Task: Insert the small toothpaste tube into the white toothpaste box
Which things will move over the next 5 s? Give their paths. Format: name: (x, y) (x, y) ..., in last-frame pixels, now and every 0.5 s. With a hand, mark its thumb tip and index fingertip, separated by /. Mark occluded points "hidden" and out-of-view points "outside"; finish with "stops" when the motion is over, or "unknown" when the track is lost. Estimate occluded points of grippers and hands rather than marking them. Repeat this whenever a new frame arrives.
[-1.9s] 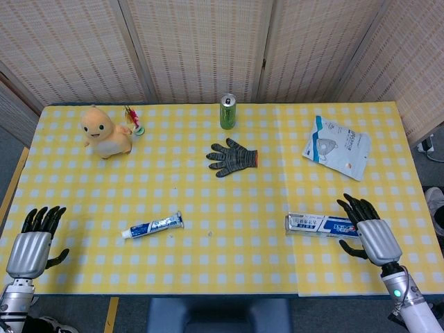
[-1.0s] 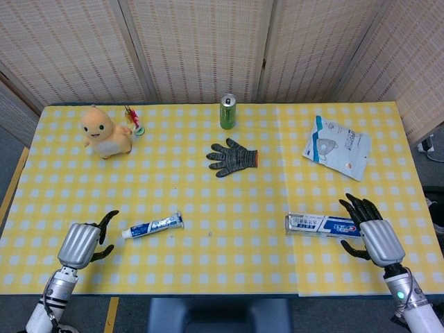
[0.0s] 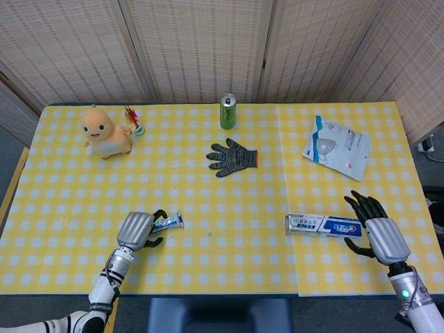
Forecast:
small toothpaste tube: (153, 226) (153, 226) (153, 226) (161, 228) (174, 228) (173, 228) (174, 227) (175, 226) (177, 220) (186, 203) (196, 189)
white and blue toothpaste box: (323, 225) (323, 225) (323, 225) (323, 225) (323, 225) (323, 225) (323, 225) (320, 226) (310, 220) (281, 212) (257, 207)
left hand: (162, 239)/(166, 216) (165, 232)/(168, 212) (169, 230)/(171, 214) (174, 230)/(175, 218) (177, 232)/(175, 216) (174, 235)/(173, 218) (173, 235)/(171, 216) (173, 234)/(170, 214) (174, 226)/(169, 205) (183, 211)/(177, 188) (195, 196)/(186, 173)
right hand: (345, 238)/(344, 196) (347, 236)/(347, 194) (350, 234)/(352, 192) (348, 236)/(349, 194) (335, 238)/(331, 198) (330, 240)/(325, 203) (325, 239)/(320, 211) (321, 235)/(317, 214) (313, 228)/(311, 209) (284, 221)/(282, 197) (261, 216)/(258, 194)

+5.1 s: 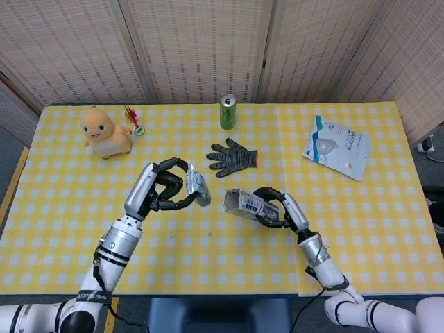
small toothpaste tube: (198, 186) (209, 190) (210, 190) (204, 185) (202, 183) (202, 179) (213, 187) (222, 192) hidden hidden hidden
white and blue toothpaste box: (252, 206) (235, 210) (226, 210) (231, 208) (235, 205) (238, 204) (237, 202) (237, 202) (240, 205) (249, 214) (261, 222)
left hand: (198, 193)/(188, 170) (209, 198)/(201, 174) (211, 200)/(205, 178) (206, 194)/(197, 172) (200, 189)/(189, 165) (193, 183)/(179, 157) (203, 193)/(192, 163) (211, 199)/(202, 148) (199, 200)/(185, 145) (144, 197)/(141, 164) (87, 211)/(84, 174)
right hand: (257, 216)/(253, 194) (241, 219)/(237, 196) (231, 220)/(227, 197) (235, 217)/(230, 193) (239, 216)/(234, 190) (244, 214)/(240, 188) (243, 212)/(238, 185) (243, 213)/(238, 186) (244, 216)/(239, 189) (252, 224)/(246, 198) (264, 231)/(259, 206)

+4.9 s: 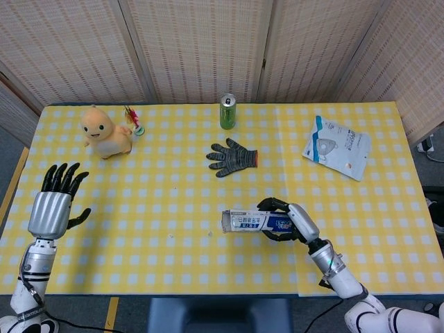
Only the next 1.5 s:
white and blue toothpaste box: (259, 221) (266, 225) (269, 229) (268, 230)
left hand: (90, 209)/(88, 173) (75, 219)/(69, 181) (65, 227)/(56, 186) (65, 229)/(55, 187)
right hand: (263, 230)/(257, 206) (268, 233)/(263, 208) (274, 236)/(269, 204) (280, 237)/(274, 198)

